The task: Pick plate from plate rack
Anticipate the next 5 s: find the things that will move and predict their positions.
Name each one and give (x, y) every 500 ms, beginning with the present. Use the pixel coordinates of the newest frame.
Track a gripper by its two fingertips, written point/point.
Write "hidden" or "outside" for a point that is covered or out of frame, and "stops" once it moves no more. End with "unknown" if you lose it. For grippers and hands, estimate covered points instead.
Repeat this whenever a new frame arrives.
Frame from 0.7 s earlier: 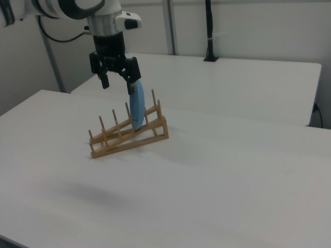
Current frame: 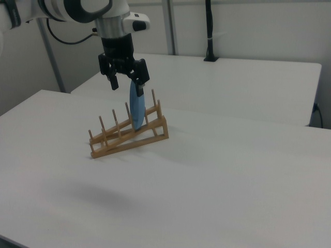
blue plate: (137, 104) (137, 104) (137, 104) (137, 104) (137, 104) (137, 103) (137, 95) (137, 87) (136, 79) (136, 69) (140, 93)
black robot gripper: (115, 89)/(140, 96) (115, 89)/(139, 95) (116, 89)/(139, 95) (122, 89)/(140, 91) (127, 89)/(142, 87) (133, 88)/(143, 83) (135, 80)/(143, 77) (138, 72)/(142, 71) (141, 66)/(143, 65) (144, 61)/(147, 59) (152, 89)/(155, 87)

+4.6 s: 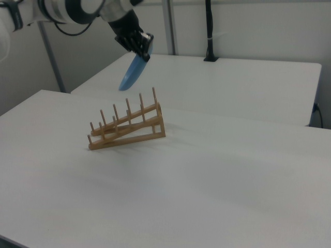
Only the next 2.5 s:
blue plate: (136, 66) (142, 104) (147, 143) (151, 167) (154, 169) (155, 170)
black robot gripper: (145, 60)/(148, 58) (155, 101)/(158, 100) (165, 143)/(168, 141) (171, 168)/(178, 170) (170, 169)/(189, 179) (155, 140)/(179, 148)

